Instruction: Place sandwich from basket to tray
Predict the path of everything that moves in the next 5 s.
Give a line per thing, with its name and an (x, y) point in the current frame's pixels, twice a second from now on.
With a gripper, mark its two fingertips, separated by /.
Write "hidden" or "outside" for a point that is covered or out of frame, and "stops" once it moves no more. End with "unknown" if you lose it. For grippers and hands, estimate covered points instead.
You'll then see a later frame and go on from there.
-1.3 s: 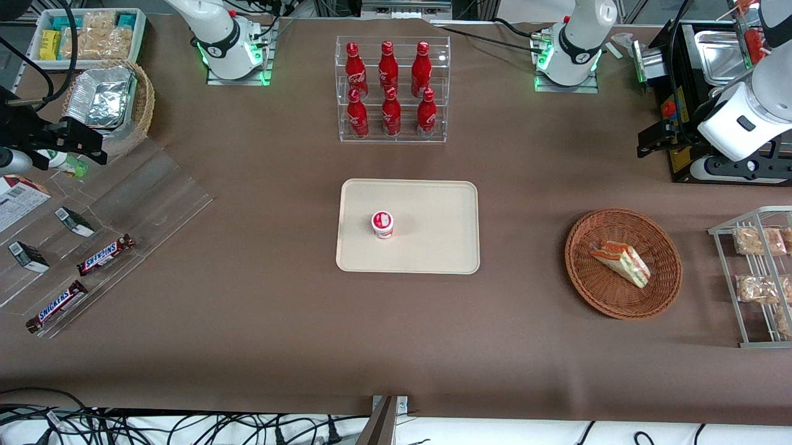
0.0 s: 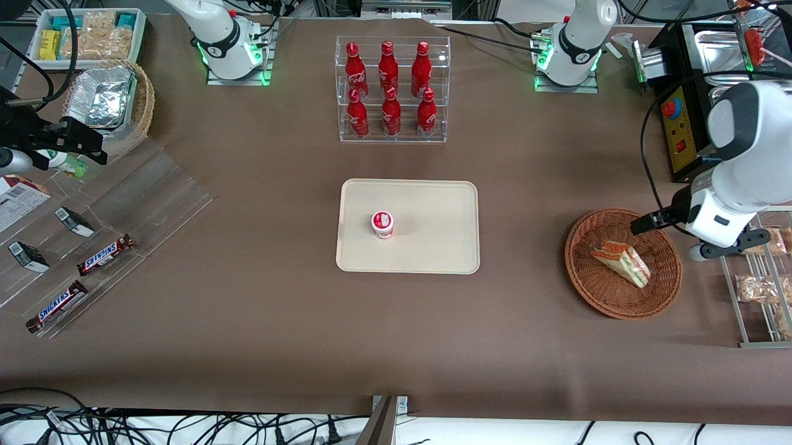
wrapped triangular sandwich: (622, 262) (622, 262) (622, 262) (622, 262) (622, 262) (626, 263) (635, 255) (603, 236) (523, 223) (473, 221) (456, 226)
gripper: (634, 231)/(672, 220) (635, 251)/(665, 231) (624, 266)/(647, 243) (618, 270)/(639, 247) (612, 271)/(630, 249) (617, 267)/(625, 258) (633, 255)/(639, 251) (612, 237)/(620, 234) (517, 210)/(526, 209) (457, 200)/(465, 201) (444, 218)/(451, 219)

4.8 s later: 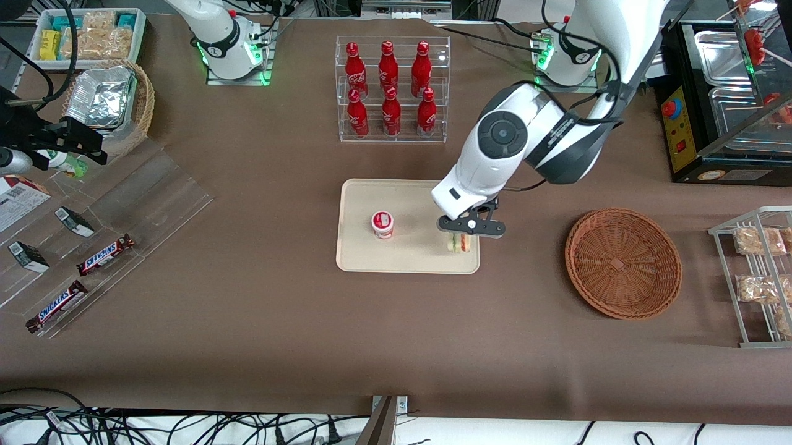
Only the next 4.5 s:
wrapped triangular sandwich: (460, 225) (448, 228) stops
gripper: (454, 213)/(462, 214) (439, 219)/(446, 219) (442, 216)/(447, 217) (433, 214)/(455, 217) (427, 220)/(461, 223) (458, 236)/(497, 233) (528, 248)/(570, 236) (556, 245)/(598, 233) (610, 209)/(658, 204) (648, 166)/(699, 168)

